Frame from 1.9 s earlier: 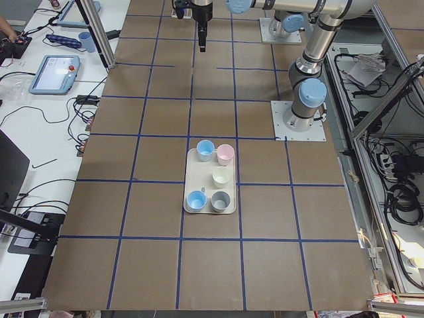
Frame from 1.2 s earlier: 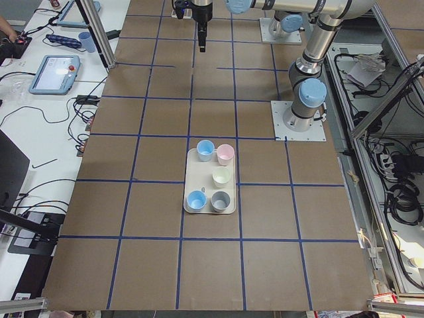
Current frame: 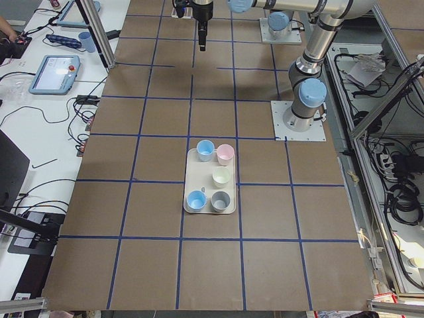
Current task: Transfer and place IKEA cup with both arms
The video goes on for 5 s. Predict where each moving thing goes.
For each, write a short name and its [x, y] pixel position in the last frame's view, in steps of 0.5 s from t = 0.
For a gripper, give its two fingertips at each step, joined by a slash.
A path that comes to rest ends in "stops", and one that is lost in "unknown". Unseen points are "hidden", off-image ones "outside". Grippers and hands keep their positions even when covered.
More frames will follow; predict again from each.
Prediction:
robot's left gripper: [203, 51]/[204, 38] [203, 51]/[204, 38] [203, 51]/[204, 38] [203, 51]/[204, 38] [203, 52]/[204, 38] [203, 52]/[204, 38] [203, 52]/[204, 38] [203, 52]/[204, 38] [203, 51]/[203, 37] [203, 49]/[204, 34] [203, 47]/[203, 28]
robot's right gripper: outside outside outside outside [189, 1]/outside [189, 2]/outside [188, 0]/outside outside outside outside outside

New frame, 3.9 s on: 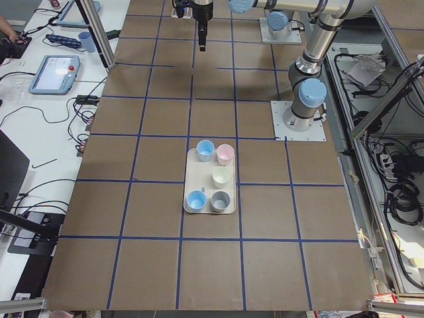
robot's left gripper: [203, 51]/[203, 38] [202, 50]/[203, 35] [203, 48]/[203, 29] [202, 43]/[200, 21] [199, 24]/[196, 1] [203, 7]/outside [208, 2]/outside outside outside outside outside

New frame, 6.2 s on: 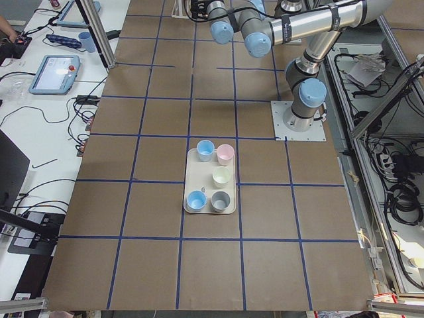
yellow cup: hidden hidden hidden [210, 68] [211, 95] [208, 126] [202, 150] [197, 172] [198, 173] stops
robot's left gripper: outside outside [211, 43]/[211, 43] [211, 75]/[210, 74] [210, 106]/[210, 106] [207, 140]/[207, 140] [195, 169]/[196, 169] [193, 178]/[193, 177] [193, 179]/[194, 178] [196, 178]/[196, 178] [194, 184]/[199, 173]

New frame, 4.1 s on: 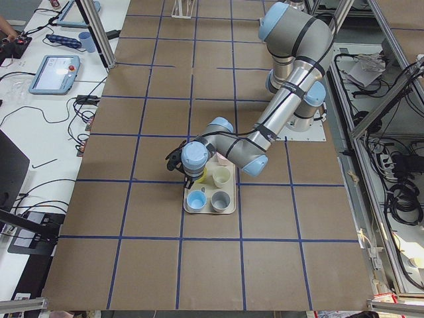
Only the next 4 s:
robot's left gripper: [194, 179]/[194, 179] [196, 178]/[196, 177] [193, 186]/[199, 172] [189, 181]/[197, 164] [182, 138]/[188, 119] [185, 85]/[187, 69] [197, 56]/[197, 42] stops

